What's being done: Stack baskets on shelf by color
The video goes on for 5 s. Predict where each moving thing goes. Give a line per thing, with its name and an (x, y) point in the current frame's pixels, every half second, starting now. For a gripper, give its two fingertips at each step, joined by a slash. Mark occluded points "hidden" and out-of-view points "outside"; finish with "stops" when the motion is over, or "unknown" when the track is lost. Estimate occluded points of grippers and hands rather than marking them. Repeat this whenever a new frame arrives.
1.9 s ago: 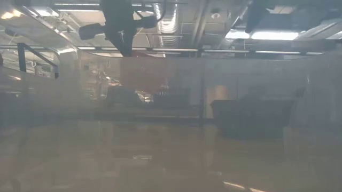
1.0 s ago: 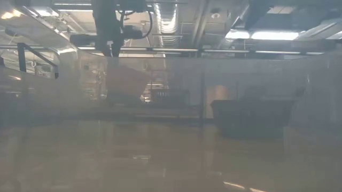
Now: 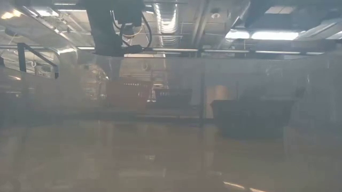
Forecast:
red basket: (129, 94) (128, 95) (128, 96) (129, 96) (133, 96) (137, 96) (147, 97) (153, 98) stops
black basket: (173, 99) (174, 99) (174, 99) (175, 99) (179, 99) (183, 99) (189, 100) (193, 100) stops
black-framed shelf rack: (120, 99) (120, 99) (120, 99) (121, 99) (127, 99) (132, 99) (143, 99) (149, 99) stops
robot's left gripper: (115, 84)/(116, 83) (118, 82)/(124, 80) (137, 21)/(143, 17) outside outside outside outside outside (72, 38)/(72, 38) (65, 51)/(65, 51) (69, 49)/(69, 49)
robot's right gripper: (245, 28)/(245, 28) (245, 28)/(245, 28) (221, 29)/(221, 29) (181, 62)/(181, 62) (179, 73)/(179, 73) (190, 76)/(190, 76) (196, 77)/(196, 77) (204, 50)/(204, 50) outside outside outside

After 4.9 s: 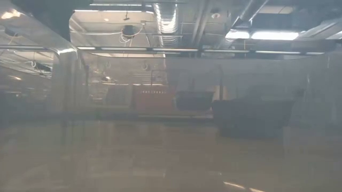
red basket: (155, 98) (153, 99) (153, 99) (153, 99) (153, 99) (157, 99) (163, 100) (165, 100) (170, 100) stops
black basket: (194, 100) (194, 100) (194, 100) (194, 100) (194, 100) (198, 100) (203, 101) (206, 101) (210, 101) stops
black-framed shelf rack: (151, 99) (151, 99) (151, 99) (151, 99) (151, 99) (155, 99) (160, 99) (164, 99) (167, 99) stops
robot's left gripper: (68, 48)/(68, 48) (62, 57)/(62, 57) (71, 48)/(71, 48) (61, 51)/(61, 51) (69, 61)/(69, 61) (93, 70)/(93, 70) (101, 70)/(101, 70) (111, 76)/(111, 76) (112, 53)/(112, 53) (90, 27)/(90, 27) (93, 24)/(93, 24)
robot's right gripper: outside outside outside outside outside outside outside outside outside (264, 21)/(265, 22) (271, 30)/(272, 31)

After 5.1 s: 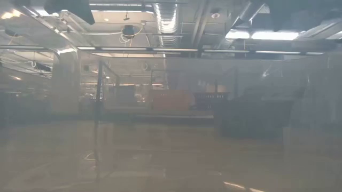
black basket: (252, 118) (252, 118) (252, 118) (252, 118) (251, 118) (245, 118) stops
clear plastic basket: (310, 109) (310, 109) (310, 109) (310, 109) (304, 98) (273, 59) (250, 46) (227, 33) (200, 30) (180, 29) (181, 30)
robot's left gripper: (93, 24)/(93, 24) (96, 24)/(96, 24) (99, 22)/(99, 22) (100, 21)/(100, 21) (106, 23)/(106, 23) (137, 4)/(137, 4) (175, 2)/(175, 2) (174, 9)/(174, 9) (154, 23)/(154, 23) (154, 32)/(156, 29) (154, 38)/(157, 35)
robot's right gripper: (278, 31)/(280, 32) outside outside outside outside (304, 29)/(304, 29) (272, 29)/(272, 29) (254, 29)/(254, 29) (217, 48)/(217, 48) (209, 44)/(209, 44) (212, 48)/(212, 48)

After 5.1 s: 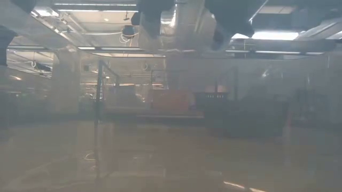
clear plastic basket: (181, 30) (181, 38) (176, 37) (171, 35) (158, 31) (139, 25) (123, 22) (122, 38) (124, 54) (126, 58) (127, 65)
robot's left gripper: (154, 38)/(157, 35) (156, 34)/(159, 30) (157, 43)/(161, 40) (157, 54)/(157, 54) (158, 51)/(158, 51) (144, 24)/(144, 24) (138, 31)/(138, 31) (137, 42)/(137, 42) (139, 58)/(139, 58) (142, 58)/(142, 58) (141, 71)/(141, 71)
robot's right gripper: (212, 47)/(212, 47) (213, 59)/(213, 59) (205, 54)/(205, 54) (205, 50)/(206, 52) (191, 3)/(197, 16) (243, 2)/(246, 11) (246, 0)/(248, 6) (253, 6)/(253, 6) (249, 10)/(249, 10) (245, 18)/(245, 18) (239, 23)/(239, 23)

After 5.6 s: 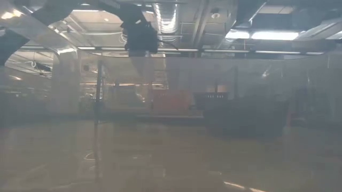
clear plastic basket: (128, 74) (127, 75) (128, 90) (130, 90) (131, 91) (131, 91) (131, 92) (131, 92) (131, 94) stops
robot's left gripper: (141, 75)/(141, 75) (140, 75)/(140, 75) (139, 85)/(139, 85) (142, 85)/(142, 85) (142, 85)/(142, 85) (143, 78)/(144, 76) (153, 54)/(153, 54) (146, 61)/(146, 61) (127, 83)/(127, 83) (127, 79)/(127, 79) (121, 33)/(121, 33)

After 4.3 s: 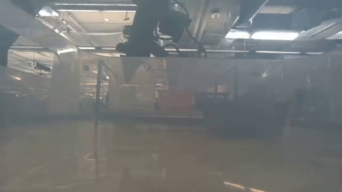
black basket: (245, 118) (245, 118) (245, 118) (245, 118) (245, 118) (245, 118) (245, 118) (246, 116) (216, 76) (201, 64) (203, 76)
robot's left gripper: (126, 82)/(126, 82) (126, 53)/(126, 53) (117, 14)/(117, 14) (106, 8)/(106, 8) (79, 34)/(79, 34) (84, 52)/(84, 52) (88, 50)/(88, 50) (88, 50)/(88, 50) (90, 49)/(90, 49) (94, 47)/(94, 47) (95, 47)/(95, 47)
robot's right gripper: (242, 22)/(242, 22) (242, 22)/(242, 22) (243, 25)/(243, 25) (267, 33)/(268, 33) (272, 57)/(274, 58) (259, 84)/(270, 87) (251, 100)/(269, 107) (251, 110)/(260, 114) (235, 94)/(235, 94) (213, 34)/(213, 34) (223, 61)/(223, 61)

